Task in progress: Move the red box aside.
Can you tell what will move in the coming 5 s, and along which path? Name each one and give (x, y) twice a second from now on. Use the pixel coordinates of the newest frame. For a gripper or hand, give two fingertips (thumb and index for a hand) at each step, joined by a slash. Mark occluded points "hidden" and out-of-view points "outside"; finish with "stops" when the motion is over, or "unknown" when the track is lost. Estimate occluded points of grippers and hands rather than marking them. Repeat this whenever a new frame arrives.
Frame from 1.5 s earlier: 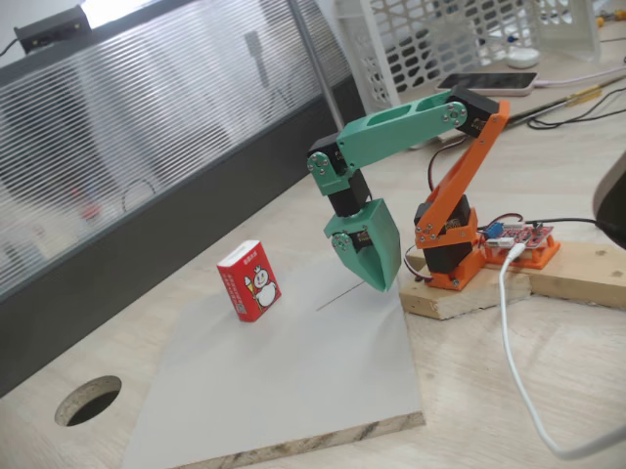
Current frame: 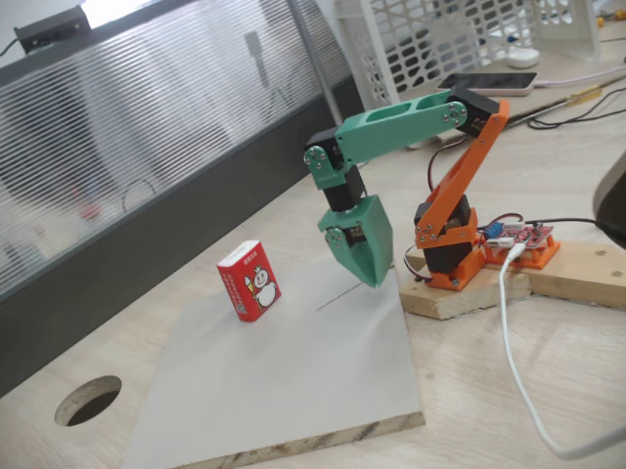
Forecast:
red box with snowman print: (249, 280) (249, 280) (249, 280) (252, 278) (319, 226) stops
green robot gripper: (375, 288)/(379, 286) (306, 299)/(311, 298) (238, 311)/(243, 310) (231, 332)/(237, 330) (275, 266)/(280, 265) (278, 285)/(283, 284) (320, 283)/(325, 282) (370, 296)/(375, 295) (383, 310)/(389, 309) stops

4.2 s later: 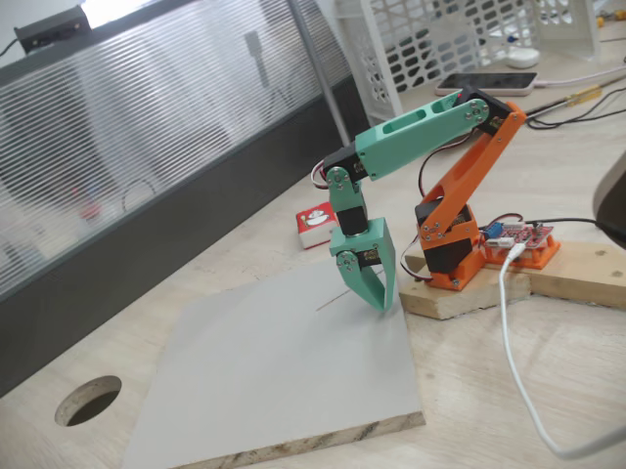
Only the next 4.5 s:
red box with snowman print: (319, 226) (319, 226) (319, 226) (319, 226) (319, 226) (318, 226) (323, 218) (329, 205) (326, 202) (335, 204)
human hand: outside outside outside outside outside (342, 217)/(290, 240) (348, 214)/(299, 232) (356, 200)/(302, 212) (347, 193)/(290, 204) (367, 204)/(303, 212)

